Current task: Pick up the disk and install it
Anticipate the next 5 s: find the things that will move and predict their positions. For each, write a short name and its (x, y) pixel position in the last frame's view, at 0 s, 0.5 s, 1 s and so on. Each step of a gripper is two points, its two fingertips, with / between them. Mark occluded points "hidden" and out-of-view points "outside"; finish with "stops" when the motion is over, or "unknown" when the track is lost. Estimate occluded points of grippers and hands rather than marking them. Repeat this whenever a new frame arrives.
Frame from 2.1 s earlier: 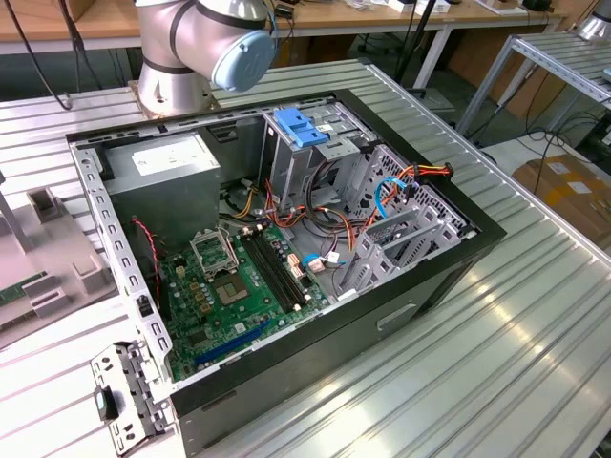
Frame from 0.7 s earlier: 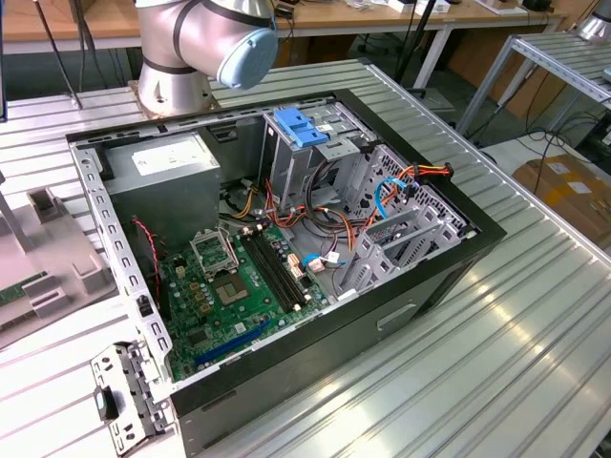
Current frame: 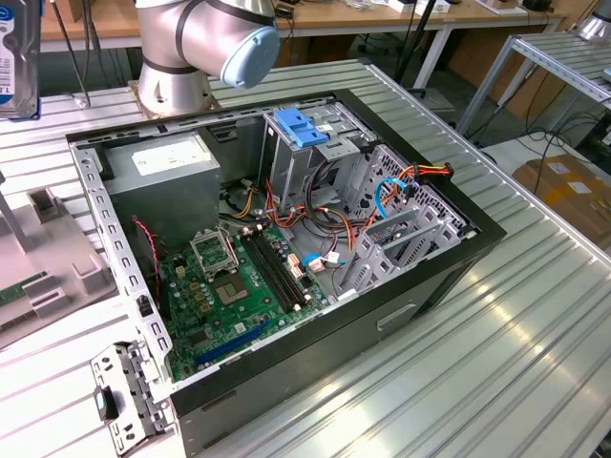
hard disk in blue caddy: (4, 50) (19, 47) (36, 46) (57, 45) (78, 45) (100, 45) (120, 46) (138, 52) (150, 58) (160, 64) (163, 68)
gripper: outside outside (5, 7)/(16, 21) (37, 7)/(49, 20) (76, 7)/(89, 21) (92, 10)/(105, 24) (106, 14)/(119, 27) (123, 19)/(137, 33) (134, 24)/(149, 38) (144, 31)/(159, 45) (150, 37)/(165, 52)

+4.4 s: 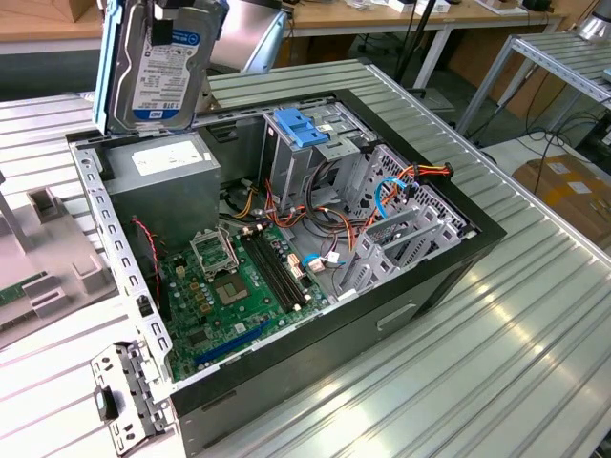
hard disk in blue caddy: (159, 63) (163, 67) (166, 71) (170, 75) (176, 78) (189, 84) (201, 89) (214, 95) (227, 101) (240, 107) (254, 114)
gripper: (143, 29)/(158, 44) (150, 36)/(165, 51) (152, 40)/(167, 55) (155, 42)/(168, 57) (164, 47)/(176, 63) (177, 53)/(190, 69) (190, 59)/(203, 75) (202, 66)/(216, 82) (216, 73)/(230, 90) (228, 80)/(243, 97) (245, 88)/(260, 106)

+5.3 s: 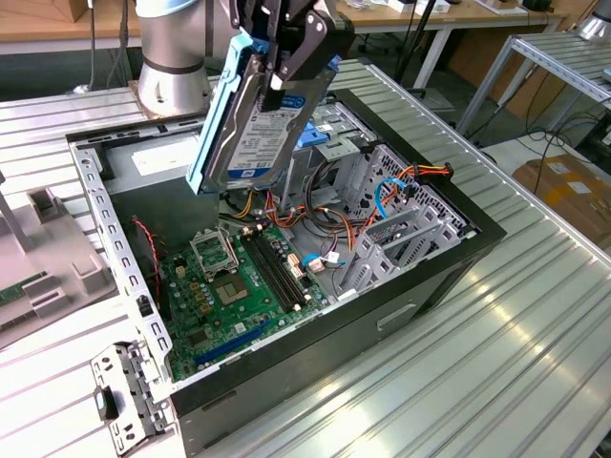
hard disk in blue caddy: (262, 117) (276, 124) (289, 131) (302, 138) (312, 146) (323, 153) (334, 161) (344, 167) (357, 169) (369, 171) (380, 173)
gripper: (253, 92)/(269, 109) (269, 99)/(285, 117) (283, 106)/(300, 124) (298, 114)/(315, 132) (309, 123)/(326, 142) (316, 130)/(334, 148) (330, 138)/(348, 157) (342, 143)/(360, 163) (355, 145)/(373, 165) (367, 147)/(385, 166) (378, 149)/(397, 168)

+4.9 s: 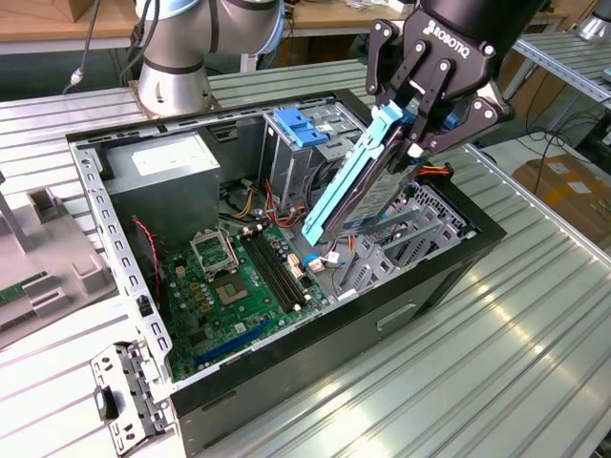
hard disk in blue caddy: (378, 173) (386, 173) (393, 174) (401, 174) (402, 174) (408, 174) (418, 175) (429, 174) (437, 173) (442, 172) (444, 172)
gripper: (376, 149)/(395, 167) (385, 150)/(404, 169) (392, 150)/(411, 168) (399, 150)/(418, 169) (400, 150)/(418, 169) (405, 150)/(424, 169) (415, 151)/(434, 169) (425, 151)/(444, 169) (438, 149)/(457, 167) (442, 148)/(460, 166) (446, 148)/(465, 165)

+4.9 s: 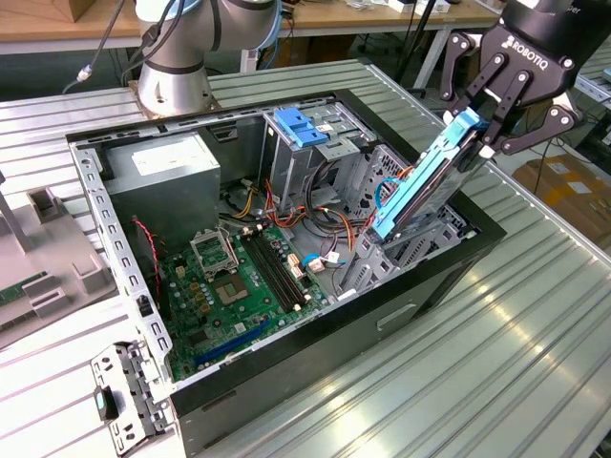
gripper: (445, 148)/(464, 165) (450, 147)/(468, 164) (447, 147)/(466, 165) (442, 150)/(460, 167) (439, 150)/(457, 168) (433, 152)/(450, 170) (434, 149)/(452, 168) (434, 148)/(452, 167) (446, 144)/(463, 162) (449, 143)/(467, 161) (445, 147)/(462, 164)

